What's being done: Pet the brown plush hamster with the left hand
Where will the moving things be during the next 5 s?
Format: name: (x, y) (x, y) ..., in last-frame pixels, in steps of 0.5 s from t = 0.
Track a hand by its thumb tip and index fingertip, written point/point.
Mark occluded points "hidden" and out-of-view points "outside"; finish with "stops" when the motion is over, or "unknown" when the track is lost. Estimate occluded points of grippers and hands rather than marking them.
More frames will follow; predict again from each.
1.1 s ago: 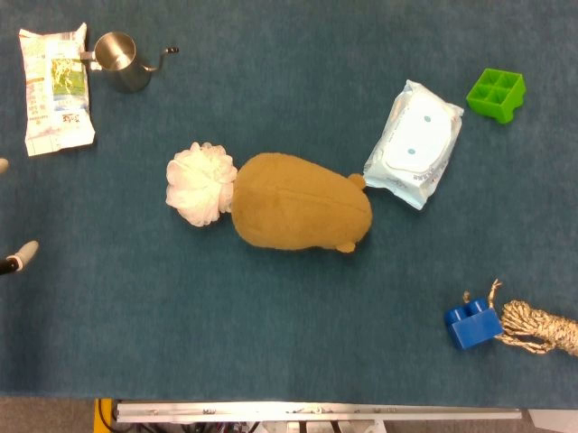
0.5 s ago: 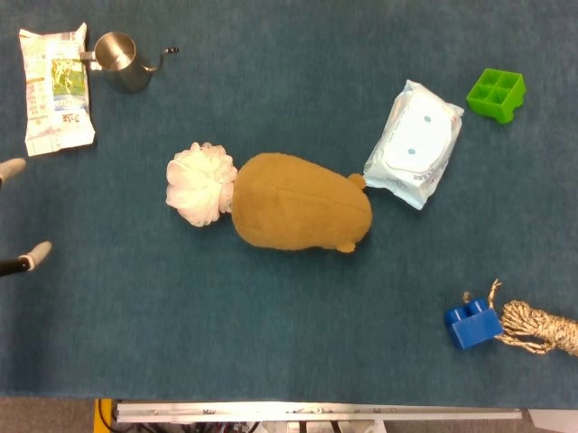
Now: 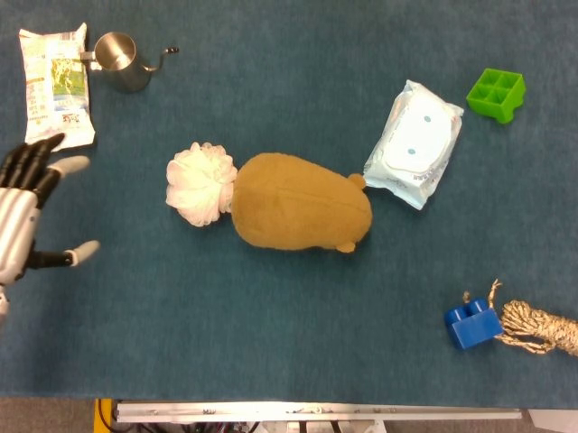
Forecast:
left five-fingered robot hand: (97, 244)/(87, 161) (176, 248)/(181, 155) (231, 236)/(241, 149) (264, 214)/(281, 145) (293, 219)/(305, 145) (302, 222)/(309, 145) (299, 219)/(303, 141) (295, 210)/(296, 130) (316, 226)/(320, 146) (303, 216)/(304, 138) (300, 214)/(299, 137)

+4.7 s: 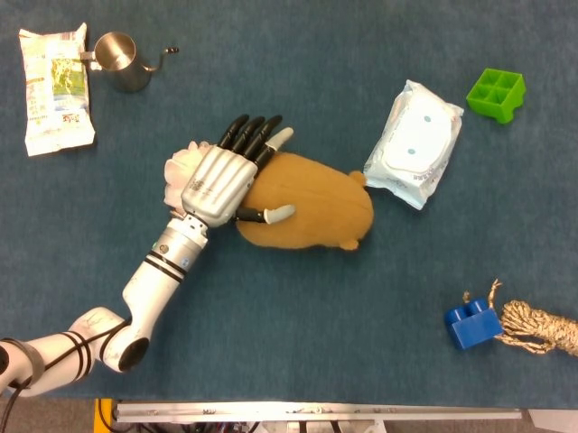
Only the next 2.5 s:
left five-fingered robot hand: (294, 208)/(292, 131) (306, 219)/(306, 142) (311, 229)/(311, 144) (300, 217)/(294, 128) (281, 201)/(269, 113) (237, 195)/(219, 101)

